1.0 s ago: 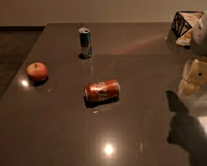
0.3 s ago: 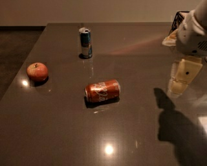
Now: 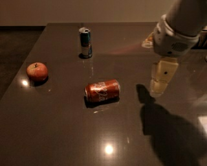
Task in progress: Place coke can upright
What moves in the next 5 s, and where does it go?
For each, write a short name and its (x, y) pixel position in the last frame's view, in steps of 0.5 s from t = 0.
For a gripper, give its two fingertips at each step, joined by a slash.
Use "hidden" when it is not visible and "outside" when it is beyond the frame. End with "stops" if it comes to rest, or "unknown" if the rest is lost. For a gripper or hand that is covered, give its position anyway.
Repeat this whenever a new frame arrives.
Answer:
red Coca-Cola can: (102, 91) (102, 91) (102, 91) (102, 91) (102, 91) (104, 91) (108, 88) (110, 83) (110, 81) (106, 83) (103, 84)
robot gripper: (155, 95)/(143, 45) (135, 100)/(119, 52) (119, 108)/(101, 61) (110, 115)/(94, 71) (103, 115)/(91, 75) (99, 106)/(95, 86) (101, 99)/(98, 81) (101, 92)/(99, 74) (99, 88)/(98, 71) (96, 86)/(98, 69) (94, 85)/(98, 68)

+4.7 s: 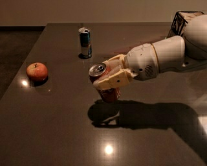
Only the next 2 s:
red Coca-Cola can: (105, 83) (102, 84) (101, 88) (100, 91) (99, 93)
robot gripper: (95, 85)/(97, 68) (93, 85)/(98, 68) (92, 89)/(97, 71) (91, 93)/(97, 75) (91, 94)/(96, 77)

